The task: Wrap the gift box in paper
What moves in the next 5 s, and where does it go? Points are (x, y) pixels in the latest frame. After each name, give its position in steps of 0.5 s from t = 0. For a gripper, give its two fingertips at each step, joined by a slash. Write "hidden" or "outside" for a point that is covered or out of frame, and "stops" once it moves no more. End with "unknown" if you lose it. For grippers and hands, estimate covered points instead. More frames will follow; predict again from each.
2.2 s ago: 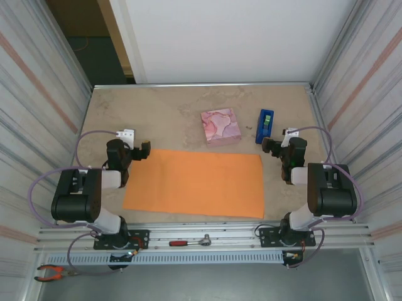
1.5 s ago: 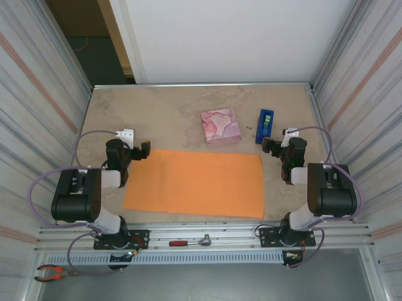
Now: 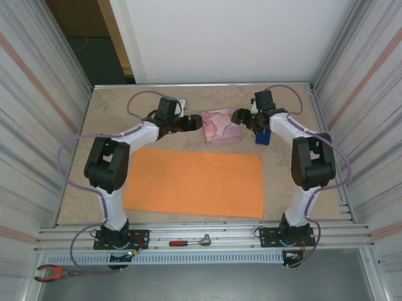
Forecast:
pink marbled gift box: (221, 127) (221, 126) (211, 140) (200, 156) (193, 164) (190, 165) (188, 165) (179, 156) (177, 152) stops
orange wrapping paper: (194, 183) (194, 183) (194, 183) (194, 183) (197, 184) (199, 184) (199, 182) (192, 172) (189, 168) stops
robot's left gripper: (188, 124)/(201, 122) (203, 131)/(212, 129) (195, 133)/(201, 132) (180, 158)/(186, 158) (180, 160)/(186, 160) (166, 171)/(175, 169) (153, 178)/(159, 173) (143, 169)/(149, 164) (138, 151)/(146, 144) (153, 157)/(163, 151) (162, 156)/(170, 152)
robot's right gripper: (234, 119)/(248, 125) (226, 125)/(237, 130) (221, 129)/(227, 132) (208, 156)/(215, 157) (205, 177)/(213, 178) (206, 166)/(219, 169) (228, 174)/(232, 175) (220, 161)/(223, 162) (209, 147)/(221, 150) (189, 146)/(202, 148) (192, 146)/(197, 148)

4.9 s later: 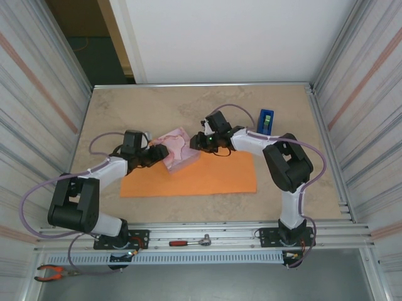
pink marbled gift box: (177, 150) (186, 154) (194, 159) stops
robot's left gripper: (161, 157)/(168, 152) (169, 155)/(177, 152) (178, 159)/(186, 156) (174, 158)/(184, 155) (177, 155)/(186, 151) (180, 149)/(189, 146) (175, 156)/(185, 153) (170, 149)/(181, 146) (168, 157)/(179, 155) stops
robot's right gripper: (190, 146)/(195, 147) (199, 152)/(205, 153) (207, 164)/(214, 165) (205, 160)/(216, 163) (205, 162)/(217, 165) (206, 162)/(217, 165) (207, 162)/(216, 164) (229, 163)/(243, 169) (248, 180)/(262, 188) (240, 181)/(253, 188) (238, 178)/(242, 180)

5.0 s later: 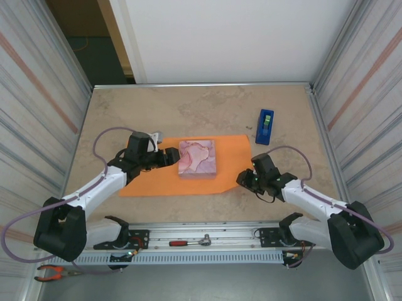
pink marbled gift box: (197, 159) (194, 160) (191, 162) (191, 162) (190, 162) (189, 162) (186, 161) (188, 162) (194, 163) (199, 164) (199, 164)
orange wrapping paper: (187, 166) (174, 166) (171, 164) (171, 164) (171, 164) (169, 164) (165, 163) (166, 164) (172, 166) (177, 168) (178, 169)
robot's left gripper: (168, 157)/(179, 155) (173, 147)/(184, 145) (191, 143)/(203, 142) (199, 151)/(207, 151) (195, 150)/(196, 150) (189, 155)/(190, 155) (178, 152)/(181, 152) (166, 151)/(180, 149) (171, 157)/(183, 156) (183, 163)/(193, 162) (183, 162)/(191, 161)
robot's right gripper: (238, 179)/(244, 182) (215, 171)/(215, 171) (209, 178)/(210, 178) (209, 179)/(209, 179) (213, 166)/(226, 166) (204, 160)/(209, 160) (193, 161)/(194, 161) (193, 161)/(194, 161) (194, 160)/(195, 160) (210, 151)/(214, 152) (206, 162)/(210, 162)

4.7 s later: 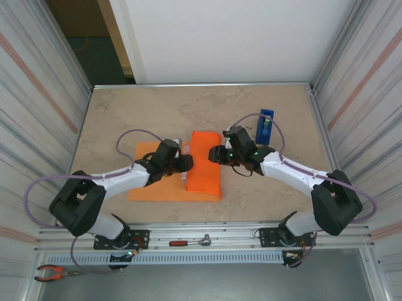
robot's left gripper: (184, 162)/(191, 161) (179, 163)/(189, 161) (174, 155)/(187, 152) (180, 165)/(192, 163) (185, 163)/(194, 161) (188, 163)/(196, 162) (188, 163)/(197, 161) (189, 160)/(197, 159) (189, 161)/(196, 159) (174, 158)/(184, 155) (138, 167)/(148, 159)
robot's right gripper: (210, 155)/(218, 156) (203, 165)/(203, 165) (200, 165)/(201, 165) (200, 165)/(201, 165) (209, 157)/(210, 157) (219, 153)/(219, 153) (207, 160)/(208, 160) stops

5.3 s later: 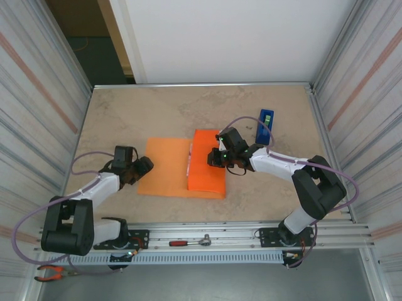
robot's left gripper: (139, 173)/(150, 165) (145, 170)/(157, 163) (160, 153)/(172, 149) (158, 148)/(169, 145) (150, 141)/(162, 137) (140, 166)/(153, 159) (152, 160)/(165, 154) (162, 146)/(177, 142) (179, 157)/(193, 154) (185, 163)/(196, 161) (188, 163)/(195, 161)

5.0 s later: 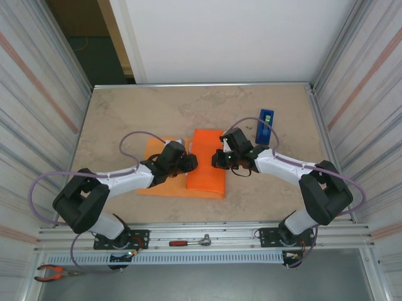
robot's left gripper: (188, 163)/(195, 161) (189, 164)/(197, 162) (189, 164)/(197, 162) (189, 164)/(197, 162) (189, 164)/(197, 162) (140, 170)/(152, 163) (138, 179)/(150, 171) (144, 176)/(157, 171) (161, 156)/(174, 153) (152, 142)/(165, 139) (147, 148)/(162, 145)

